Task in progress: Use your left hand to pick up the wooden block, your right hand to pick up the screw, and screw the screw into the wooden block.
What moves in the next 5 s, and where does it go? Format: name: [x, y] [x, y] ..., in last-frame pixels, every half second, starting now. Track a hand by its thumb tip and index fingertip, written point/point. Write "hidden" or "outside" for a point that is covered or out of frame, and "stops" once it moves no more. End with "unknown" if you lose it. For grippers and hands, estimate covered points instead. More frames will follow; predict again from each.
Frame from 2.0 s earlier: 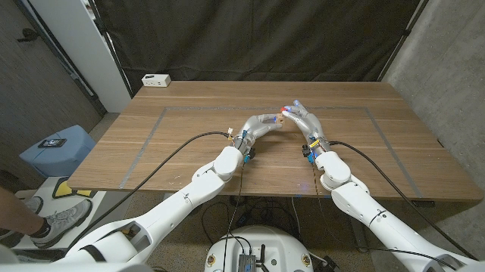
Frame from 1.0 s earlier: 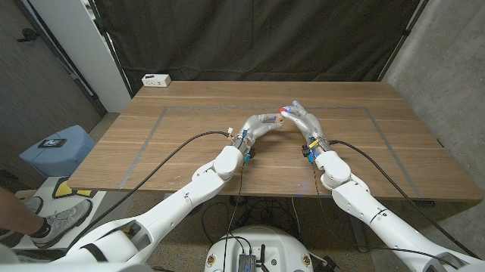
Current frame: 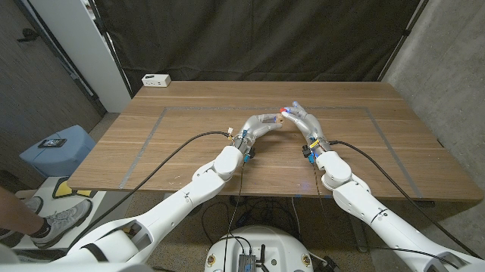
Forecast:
right robot hand: [283, 113]/[285, 110] [283, 113]/[285, 110] [283, 113]/[285, 110] [283, 114]/[285, 110] [283, 114]/[285, 110] [283, 114]/[285, 110] [283, 114]/[285, 109] [283, 113]/[284, 108] [284, 112]/[284, 105] [285, 110]/[285, 102] [284, 108]/[284, 99]

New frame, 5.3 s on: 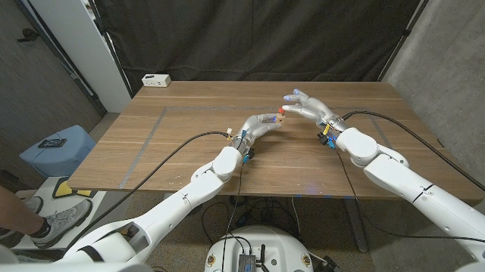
right robot hand: [283, 107]/[284, 97] [285, 106]/[285, 95] [286, 107]/[284, 94] [286, 109]/[283, 96] [286, 111]/[282, 99] [286, 112]/[280, 101] [285, 113]/[279, 103] [284, 114]/[279, 105] [285, 114]/[281, 107] stops

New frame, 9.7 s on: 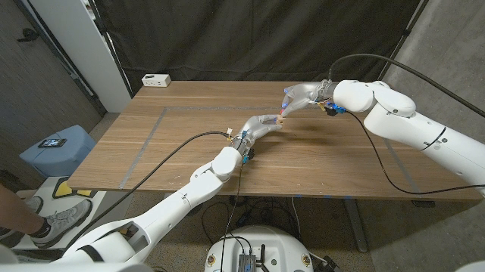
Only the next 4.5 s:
right robot hand: [283, 115]/[283, 107] [285, 115]/[283, 107] [286, 116]/[283, 107] [286, 116]/[284, 108] [286, 116]/[285, 109] [285, 116]/[286, 109] [285, 116]/[287, 110] [284, 116]/[288, 111] stops

